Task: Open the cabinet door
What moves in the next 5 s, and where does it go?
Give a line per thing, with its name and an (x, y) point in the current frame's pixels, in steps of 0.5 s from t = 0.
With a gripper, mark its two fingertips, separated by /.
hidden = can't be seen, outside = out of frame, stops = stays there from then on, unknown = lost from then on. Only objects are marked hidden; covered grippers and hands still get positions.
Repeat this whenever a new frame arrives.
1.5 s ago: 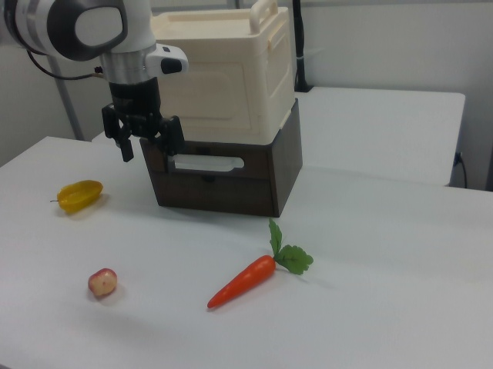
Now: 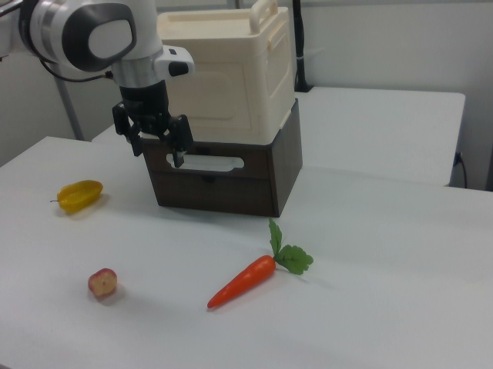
cream cabinet door with orange handle: (196, 98) (196, 98) (196, 98) (196, 98) (196, 98) (196, 98) (194, 99) (194, 102) (195, 108) (197, 114) (200, 119)
gripper: (180, 167)/(143, 157) (162, 128)/(125, 122) (166, 109)/(137, 107) (162, 108)/(147, 108) (156, 104)/(140, 103) (153, 102)/(147, 102) (152, 103)/(147, 103) (142, 117)/(137, 117) (159, 164)/(138, 163) (177, 165)/(134, 163) (165, 176)/(126, 169)

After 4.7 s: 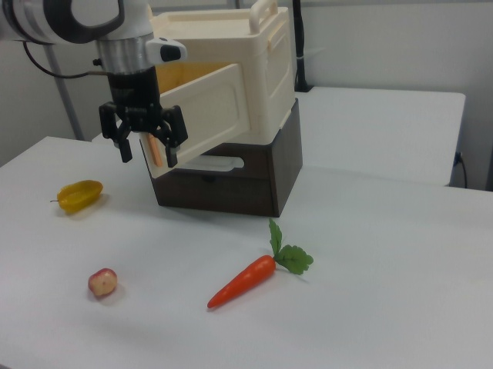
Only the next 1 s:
cream cabinet door with orange handle: (197, 117) (202, 120) (206, 122)
gripper: (173, 167)/(132, 163) (161, 180)/(125, 171) (163, 181)/(127, 172)

